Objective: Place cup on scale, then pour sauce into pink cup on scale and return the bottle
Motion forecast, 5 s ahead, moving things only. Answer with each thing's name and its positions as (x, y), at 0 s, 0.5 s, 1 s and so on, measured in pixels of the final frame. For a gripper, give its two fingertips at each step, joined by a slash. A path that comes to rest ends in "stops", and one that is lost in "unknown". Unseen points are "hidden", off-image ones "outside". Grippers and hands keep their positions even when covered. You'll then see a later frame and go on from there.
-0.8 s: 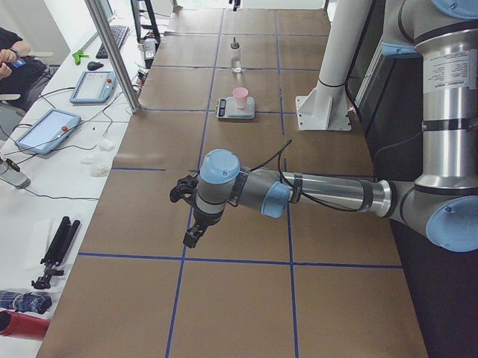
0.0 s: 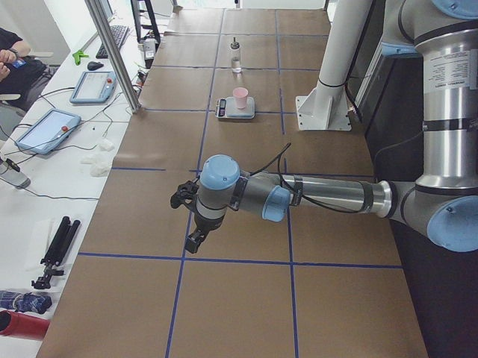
robot's left gripper: (198, 255)/(214, 233) (213, 278)/(226, 253) (218, 283)/(230, 258) (218, 282)/(229, 257) (222, 280)/(229, 253) (222, 274)/(226, 246) (209, 261)/(216, 235) (205, 258)/(212, 231) stops

